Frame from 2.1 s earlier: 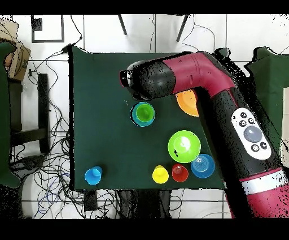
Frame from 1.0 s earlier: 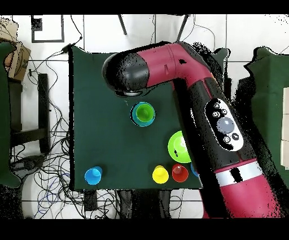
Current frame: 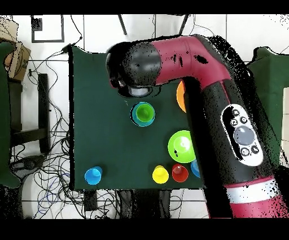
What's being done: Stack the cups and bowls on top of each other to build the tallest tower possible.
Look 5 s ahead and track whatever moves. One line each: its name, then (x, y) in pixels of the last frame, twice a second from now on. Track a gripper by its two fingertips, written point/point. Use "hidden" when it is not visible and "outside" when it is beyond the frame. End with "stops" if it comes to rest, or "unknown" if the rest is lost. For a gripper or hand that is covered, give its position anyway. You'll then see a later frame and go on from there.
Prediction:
gripper: (128, 80)/(140, 79) (161, 83)/(174, 83) (197, 96)/(208, 98) (200, 112)/(210, 112) (186, 115)/(196, 114) (180, 116)/(189, 114) (175, 118)/(184, 116) (174, 120)/(182, 118) (175, 123)/(184, 120) (176, 131)/(185, 129) (174, 138)/(182, 135)

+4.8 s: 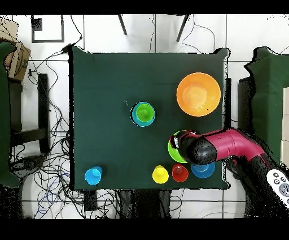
green bowl: (184, 147) (184, 147) (184, 147) (184, 147) (185, 147) (189, 148) (190, 148) (190, 148) (190, 148) (190, 148) (192, 146)
gripper: (175, 136)/(183, 133) (172, 139)/(181, 136) (166, 137)/(174, 134) (158, 140)/(166, 136) (160, 143)/(167, 140) (169, 142)/(177, 140) (172, 143)/(180, 140) (171, 145)/(179, 142) (170, 149)/(178, 146) (170, 149)/(177, 146) (176, 147)/(178, 146)

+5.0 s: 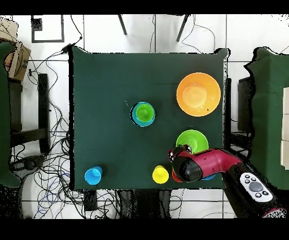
green bowl: (192, 146) (193, 145) (200, 142) (211, 138) (208, 140) (199, 139) (180, 136) (159, 130) (155, 126) (154, 126) (152, 127)
gripper: (176, 147)/(178, 146) (177, 147)/(179, 146) (186, 143)/(186, 143) (195, 138)/(195, 138) (192, 139)/(192, 139) (182, 138)/(182, 138) (161, 137)/(161, 137) (138, 129)/(138, 129) (141, 124)/(141, 124) (143, 125)/(143, 125) (138, 126)/(138, 126)

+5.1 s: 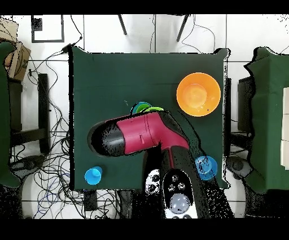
green bowl: (151, 127) (159, 120) (160, 111) (153, 104) (150, 100) (156, 102) (158, 104) (158, 104) stops
gripper: (139, 125)/(139, 125) (144, 116)/(144, 116) (141, 105)/(141, 105) (134, 100)/(134, 100) (131, 99)/(131, 99) (137, 102)/(137, 102) stops

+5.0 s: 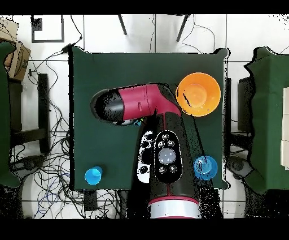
green bowl: (155, 103) (155, 104) (155, 105) (155, 105) (153, 105) (151, 106) (152, 105) (154, 106) (155, 108) (154, 110) (151, 111)

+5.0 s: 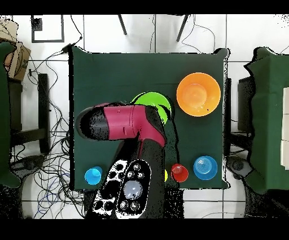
green bowl: (151, 111) (151, 115) (152, 118) (152, 119) (151, 119) (151, 119) (151, 118) (152, 115) (153, 111) (152, 110) (150, 111)
gripper: (136, 106)/(136, 106) (135, 110)/(135, 110) (137, 112)/(137, 112) (137, 115)/(137, 115) (137, 115)/(137, 115) (137, 115)/(137, 115) (137, 114)/(137, 114) (137, 112)/(137, 112) (139, 109)/(139, 109) (138, 108)/(138, 108) (134, 110)/(134, 110)

